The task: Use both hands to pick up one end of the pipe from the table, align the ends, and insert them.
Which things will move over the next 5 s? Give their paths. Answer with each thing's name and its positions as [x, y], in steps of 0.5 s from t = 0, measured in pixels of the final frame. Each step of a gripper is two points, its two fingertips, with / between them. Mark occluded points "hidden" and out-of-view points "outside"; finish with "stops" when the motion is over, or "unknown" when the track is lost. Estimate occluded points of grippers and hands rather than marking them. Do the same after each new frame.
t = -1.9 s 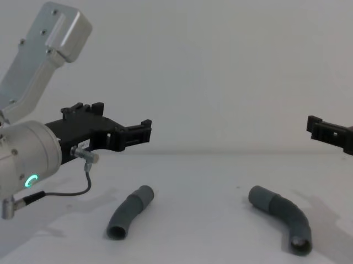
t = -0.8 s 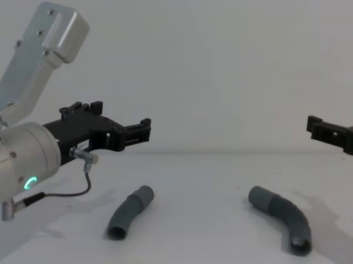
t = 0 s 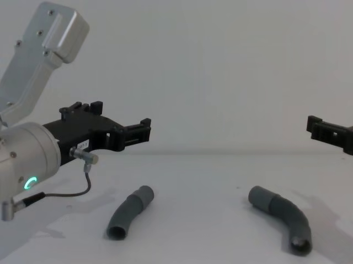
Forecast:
robot's left gripper: [102, 105]/[147, 124] [101, 105]/[147, 124] [93, 110]/[139, 131] [90, 131]/[135, 153] [93, 157]/[138, 177] [97, 179]/[141, 198] [100, 187]/[144, 205] [106, 193]/[150, 210] [111, 197]/[154, 212] [120, 200]/[149, 210] [128, 202]/[141, 207]
robot's right gripper: [309, 119]/outside [306, 120]/outside [277, 146]/[325, 134] [261, 167]/[307, 153] [256, 173]/[302, 158] [255, 175]/[301, 160] stops

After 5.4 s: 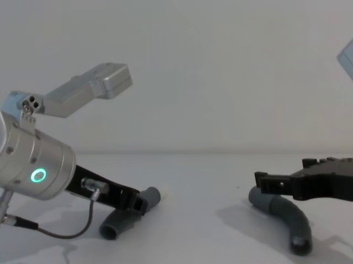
gray hose with white connector: [131, 211] [131, 211] [131, 211] [131, 211] [131, 211] [131, 211] [131, 211] [131, 210] [129, 190] [126, 173] [121, 165]
gray corrugated hose: [285, 215] [285, 215] [285, 215] [285, 215] [285, 215] [284, 217] [283, 218] [282, 215] [273, 190] [263, 171] [253, 166]
robot's left gripper: [128, 202]/[141, 207] [128, 202]/[141, 207] [128, 202]/[141, 207] [128, 202]/[141, 207] [128, 202]/[141, 207] [128, 202]/[141, 207] [128, 202]/[141, 207] [128, 202]/[141, 207] [126, 186]/[139, 191] [125, 153]/[136, 160] [122, 143]/[131, 152]
robot's right gripper: [256, 176]/[301, 161] [258, 197]/[301, 176] [257, 206]/[300, 187] [256, 208]/[301, 196] [257, 216]/[302, 206] [262, 217]/[296, 210] [273, 216]/[287, 213] [276, 215]/[284, 213] [267, 189]/[275, 187] [249, 158]/[256, 155] [234, 159]/[240, 155]

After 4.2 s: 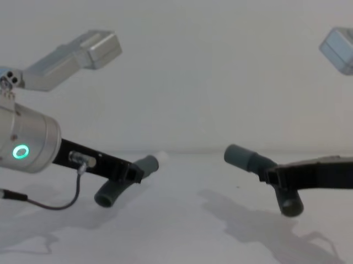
gray hose with white connector: [129, 178] [124, 170] [120, 162] [114, 158] [112, 151] [115, 148] [117, 150] [123, 152] [128, 155] stops
gray corrugated hose: [268, 174] [259, 169] [250, 164] [245, 163] [246, 169] [245, 171] [244, 166] [242, 164] [240, 163] stops
robot's left gripper: [126, 170]/[138, 175] [123, 146]/[134, 154] [121, 144]/[129, 155] [114, 149]/[121, 161] [113, 142]/[119, 155] [115, 138]/[121, 151] [117, 141]/[123, 153] [123, 143]/[130, 155] [129, 146]/[136, 158] [130, 150]/[137, 162] [131, 150]/[137, 162]
robot's right gripper: [260, 171]/[268, 169] [242, 156]/[249, 153] [232, 160]/[238, 156] [234, 160]/[239, 156] [234, 168]/[239, 164] [234, 169]/[239, 164] [233, 165]/[238, 161] [231, 162]/[236, 158] [229, 161]/[234, 157] [228, 161]/[232, 157] [226, 159]/[230, 154]

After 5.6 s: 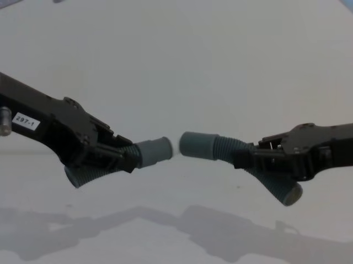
gray hose with white connector: [127, 157] [119, 154] [109, 147] [106, 145] [100, 149] [98, 152] [102, 154] [103, 153] [103, 151] [104, 150] [106, 152]
robot's left gripper: [130, 150]/[135, 163] [120, 148]/[125, 162] [110, 138]/[114, 152] [108, 134]/[111, 149] [99, 141]/[100, 156] [99, 142]/[99, 157] [103, 144]/[103, 160] [107, 149]/[107, 165] [106, 144]/[106, 161] [104, 140]/[105, 156] [108, 142]/[109, 158]
robot's right gripper: [231, 156]/[234, 151] [234, 157]/[237, 152] [235, 161]/[237, 156] [232, 160]/[234, 155] [233, 161]/[234, 156] [234, 165]/[236, 160] [235, 165]/[236, 160] [235, 157]/[236, 152] stops

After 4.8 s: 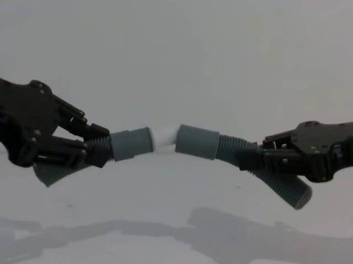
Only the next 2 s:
gray hose with white connector: [107, 150] [105, 155] [107, 158] [109, 161] [111, 162]
robot's left gripper: [107, 140]/[108, 157] [106, 144]/[107, 161] [104, 149]/[104, 166] [111, 153]/[111, 170] [115, 154]/[114, 171]

